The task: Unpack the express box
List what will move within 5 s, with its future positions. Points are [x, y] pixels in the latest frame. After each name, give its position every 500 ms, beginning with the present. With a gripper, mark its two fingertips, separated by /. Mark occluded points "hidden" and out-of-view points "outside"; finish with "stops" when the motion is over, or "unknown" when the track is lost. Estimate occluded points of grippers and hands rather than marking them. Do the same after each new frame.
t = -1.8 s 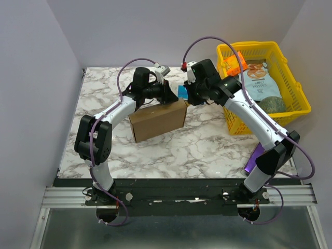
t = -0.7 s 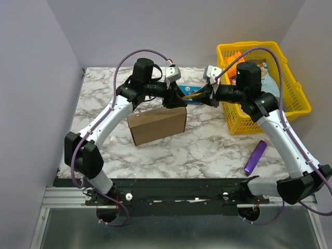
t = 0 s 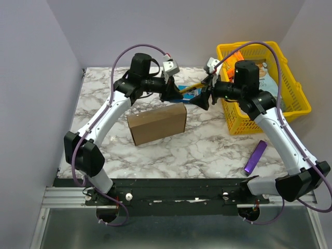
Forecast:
brown cardboard box: [158, 124] [158, 124] [158, 124] [158, 124] [160, 122] [162, 120] stops
yellow utility knife: [191, 88] [162, 105] [132, 122] [114, 132] stops
robot's left gripper: [182, 95]/[182, 96] [117, 117]/[118, 117] [110, 129]/[117, 130] [136, 102]/[136, 103] [148, 120]/[149, 120] [154, 123]/[155, 123] [146, 118]/[148, 119] [146, 108]/[149, 109] [152, 112]/[155, 112] stops
robot's right gripper: [190, 100]/[197, 86] [194, 113]/[199, 106] [195, 122]/[198, 117] [188, 126]/[188, 126] [175, 103]/[175, 103] [164, 95]/[164, 94] [164, 91]/[172, 84] [154, 113]/[164, 103] [153, 116]/[165, 105] [156, 115]/[167, 103] [156, 115]/[165, 106]

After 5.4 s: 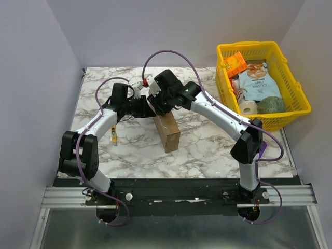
robot's left gripper: [153, 114]/[155, 114] [153, 116]/[155, 116] [153, 116]/[155, 116] [152, 117]/[155, 117] [153, 119]/[156, 118] stops
robot's right gripper: [157, 113]/[162, 108] [158, 111]/[159, 109] [155, 113]/[167, 99] [156, 115]/[167, 104] [157, 112]/[166, 105] [163, 110]/[169, 108] [161, 107]/[173, 100] [158, 110]/[166, 99] [154, 116]/[159, 107] [156, 117]/[160, 110] [158, 115]/[160, 111]

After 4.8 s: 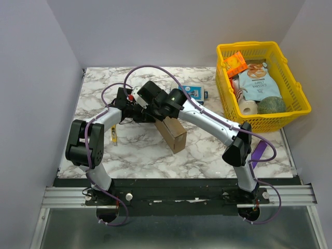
robot's right gripper: [158, 115]/[160, 111] [160, 112]/[160, 112] [160, 106]/[162, 101] [165, 98]/[178, 84] [158, 121]/[169, 108] [159, 123]/[169, 109] [159, 122]/[171, 108] [161, 120]/[173, 107] [162, 117]/[171, 109] [165, 114]/[172, 109] [167, 110]/[171, 110]

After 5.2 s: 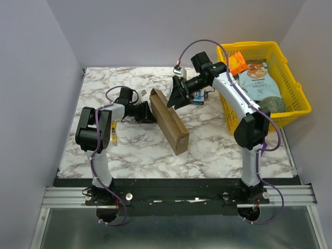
brown cardboard box: [169, 122] [169, 122] [171, 121] [176, 118] [181, 114] [177, 117] [174, 117] [178, 112] [181, 111] stops
mint green case: hidden hidden hidden hidden [180, 117] [175, 122] [168, 124] [172, 120] stops
robot's left gripper: [152, 121]/[155, 120] [146, 118]/[150, 117] [146, 118]/[149, 117] [146, 117]/[150, 116] [142, 109]/[145, 108] [143, 99]/[147, 100] [143, 89]/[147, 91] [156, 116]/[158, 119] [156, 125]/[157, 128] [155, 127]/[156, 129] [157, 118]/[160, 120]
robot's right gripper: [168, 106]/[174, 108] [163, 99]/[177, 87] [166, 106]/[174, 97] [174, 100]/[174, 100] [187, 87]/[187, 87] [181, 89]/[181, 89] [177, 86]/[177, 86] [187, 81]/[187, 81] [198, 79]/[198, 79] [201, 77]/[210, 75] [176, 73]/[185, 66]

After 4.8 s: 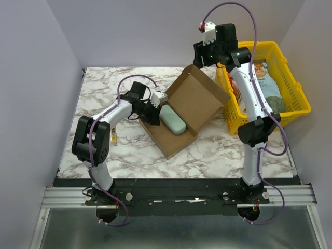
mint green case: [172, 120] [172, 120] [172, 120] [173, 120] [173, 120] [166, 124] [165, 126] [173, 131] [191, 143] [207, 153] [204, 151]
robot's left gripper: [158, 122]/[160, 124] [140, 106]/[146, 107] [136, 106]/[142, 107] [135, 107]/[142, 108] [135, 110]/[141, 111] [134, 113]/[141, 114] [135, 114]/[141, 115] [134, 113]/[141, 114] [132, 104]/[139, 104] [134, 106]/[140, 106] [137, 105]/[143, 106]
robot's right gripper: [193, 63]/[203, 59] [172, 105]/[182, 97] [166, 117]/[175, 109] [165, 122]/[175, 113] [168, 123]/[176, 112] [161, 125]/[169, 115] [160, 129]/[169, 119] [160, 126]/[167, 117] [170, 115]/[175, 103] [211, 161]/[207, 147] [203, 147]/[199, 128]

